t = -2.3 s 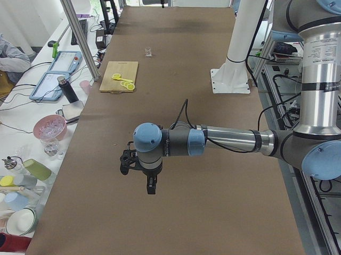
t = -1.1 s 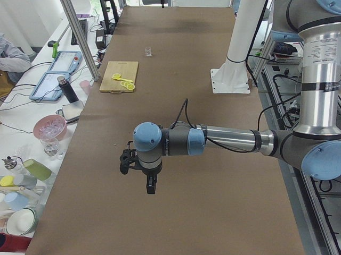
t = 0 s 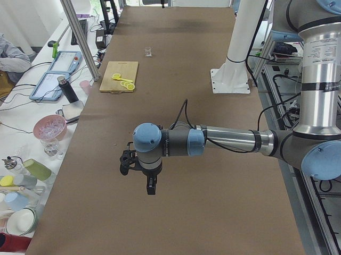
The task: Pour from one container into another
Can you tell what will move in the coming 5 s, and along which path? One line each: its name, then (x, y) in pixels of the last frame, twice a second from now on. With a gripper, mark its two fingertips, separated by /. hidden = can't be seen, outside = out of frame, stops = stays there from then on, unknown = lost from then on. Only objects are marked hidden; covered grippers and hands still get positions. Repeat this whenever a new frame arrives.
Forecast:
robot's left gripper: (153, 192)/(155, 171) (153, 194)/(155, 173) (153, 193)/(155, 172) (152, 192)/(154, 171) (154, 193)/(156, 172) (154, 193)/(156, 173) (159, 194)/(160, 173) (156, 186)/(159, 166) (148, 177)/(154, 158) (146, 170)/(155, 154) (151, 174)/(161, 159)
robot's right gripper: (164, 10)/(165, 6) (164, 10)/(165, 6) (164, 10)/(165, 6) (164, 11)/(164, 6) (164, 11)/(164, 6) (164, 12)/(164, 7) (163, 12)/(163, 7) (161, 11)/(161, 6) (158, 11)/(157, 7) (155, 13)/(152, 9) (152, 14)/(146, 11)

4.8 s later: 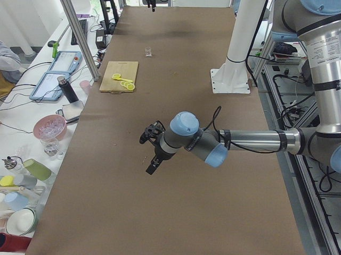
robot's left gripper: (150, 173)/(160, 158) (146, 167)/(157, 155) (140, 154)/(152, 146) (143, 148)/(153, 139) (150, 144)/(159, 134) (157, 138)/(167, 128) (165, 136)/(173, 126) (171, 137)/(178, 126) (172, 138)/(178, 126) (171, 140)/(174, 129) (170, 138)/(172, 127)
robot's right gripper: (154, 14)/(149, 10) (149, 18)/(144, 15) (147, 21)/(141, 19) (147, 23)/(142, 21) (149, 26)/(142, 25) (152, 32)/(144, 31) (153, 34)/(144, 33) (151, 36)/(142, 34) (154, 42)/(144, 41) (153, 46)/(144, 44) (152, 49)/(143, 47)

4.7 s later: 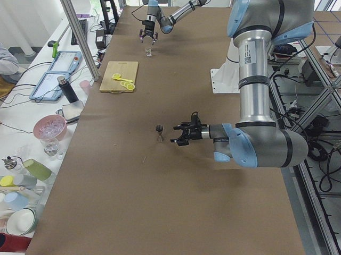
steel jigger: (159, 133) (159, 133) (159, 133) (159, 133) (159, 133) (159, 133) (159, 133) (159, 130) (159, 127) (158, 118) (158, 102)
robot's left gripper: (171, 140)/(173, 129) (169, 137)/(171, 126) (165, 140)/(166, 128) (160, 141)/(159, 129) (158, 141)/(157, 131) (158, 141)/(157, 131) (157, 140)/(156, 131) (156, 138)/(156, 133) (156, 133)/(155, 131) (156, 121)/(156, 119) (155, 106)/(155, 103)
robot's right gripper: (153, 47)/(143, 45) (153, 50)/(143, 48) (154, 52)/(144, 50) (156, 54)/(146, 52) (157, 54)/(147, 53) (157, 52)/(147, 52) (155, 52)/(145, 52) (153, 53)/(143, 53) stops

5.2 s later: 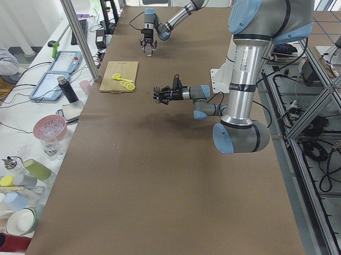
steel jigger: (157, 95) (154, 86) (150, 78) (148, 71) (148, 68) (148, 64) stops
small clear glass cup: (148, 52) (146, 48) (144, 45) (143, 39) (144, 32) (145, 25) (148, 27) (150, 28) (152, 29) (152, 32) (152, 35)
robot's left gripper: (154, 98)/(154, 95) (150, 87)/(151, 85) (147, 78)/(148, 77) (143, 70)/(145, 69) (144, 68)/(145, 67) (145, 67)/(146, 65) stops
robot's right gripper: (153, 55)/(145, 55) (150, 54)/(145, 53) (146, 49)/(141, 48) (143, 42)/(138, 42) (144, 35)/(138, 34) (148, 29)/(142, 28) (150, 30)/(144, 30) (153, 33)/(147, 32) (155, 33)/(149, 32) (156, 38)/(150, 37) (156, 39)/(150, 38)

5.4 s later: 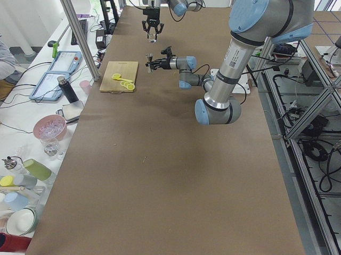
small clear glass cup: (152, 37) (152, 38) (152, 39) (151, 41) (151, 42) (151, 43) (150, 44) stops
robot's right gripper: (156, 41)/(149, 40) (155, 44)/(149, 43) (156, 44)/(149, 43) (155, 45)/(148, 45) (155, 46)/(148, 46) (155, 47)/(148, 46) stops

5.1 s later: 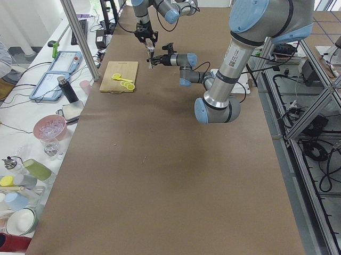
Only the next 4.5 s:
steel jigger: (151, 59) (151, 59) (151, 59) (151, 59) (151, 59) (151, 60) (152, 61) (151, 67) (149, 81) (148, 89)
small clear glass cup: (150, 46) (150, 44) (151, 42) (151, 42) (150, 42) (148, 38) (147, 35) (148, 32) (152, 28) (155, 26)
robot's left gripper: (147, 61)/(149, 60) (147, 61)/(149, 60) (147, 61)/(149, 60) (147, 61)/(149, 60) (147, 61)/(149, 60) (148, 61)/(149, 60) (148, 61)/(150, 60) (148, 70)/(149, 69) (146, 84)/(148, 82) (144, 100)/(146, 98)
robot's right gripper: (154, 49)/(148, 49) (156, 47)/(149, 48) (156, 46)/(150, 47) (156, 46)/(149, 46) (155, 45)/(148, 46) (153, 43)/(146, 44) (151, 39)/(144, 40) (150, 33)/(144, 33) (155, 30)/(149, 30) (161, 31)/(155, 31)

